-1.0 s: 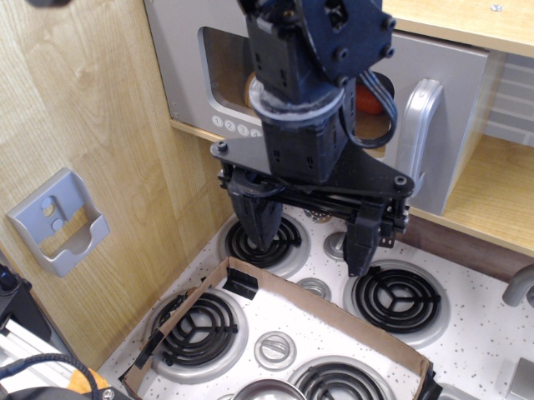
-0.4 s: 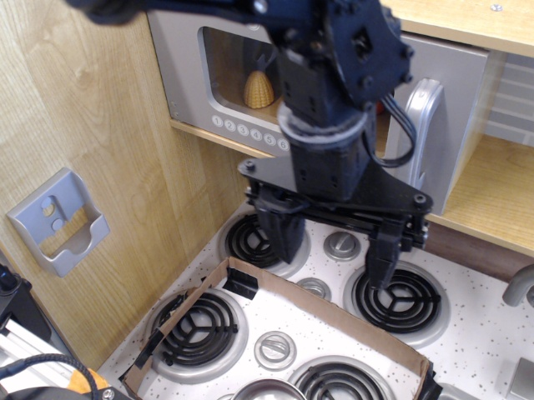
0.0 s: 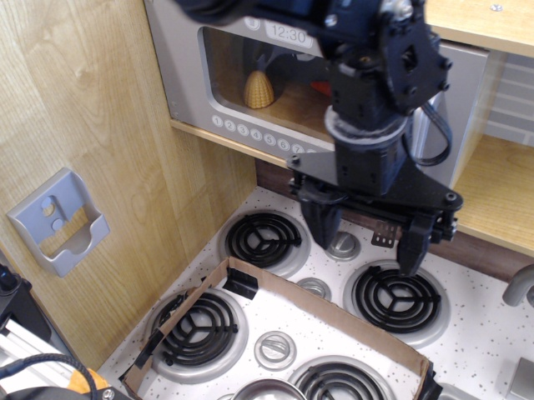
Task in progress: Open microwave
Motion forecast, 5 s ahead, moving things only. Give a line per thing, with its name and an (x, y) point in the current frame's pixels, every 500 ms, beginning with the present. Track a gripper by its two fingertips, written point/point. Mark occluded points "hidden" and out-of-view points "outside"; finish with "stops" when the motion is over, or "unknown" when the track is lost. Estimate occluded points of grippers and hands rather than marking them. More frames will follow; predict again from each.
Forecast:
gray microwave door: (310, 95) (310, 95) (310, 95) (310, 95) (307, 97) (301, 105) (293, 114) (287, 120) (291, 118) (291, 118) (287, 121)
black robot gripper: (324, 248)/(407, 275) (341, 198)/(417, 223) (355, 158)/(426, 180) (372, 142)/(432, 160) (385, 144)/(428, 155) (380, 193)/(430, 203) (372, 263)/(447, 274) (389, 313)/(473, 329) (506, 285)/(532, 315) (483, 209)/(532, 236) (417, 195)/(481, 232)

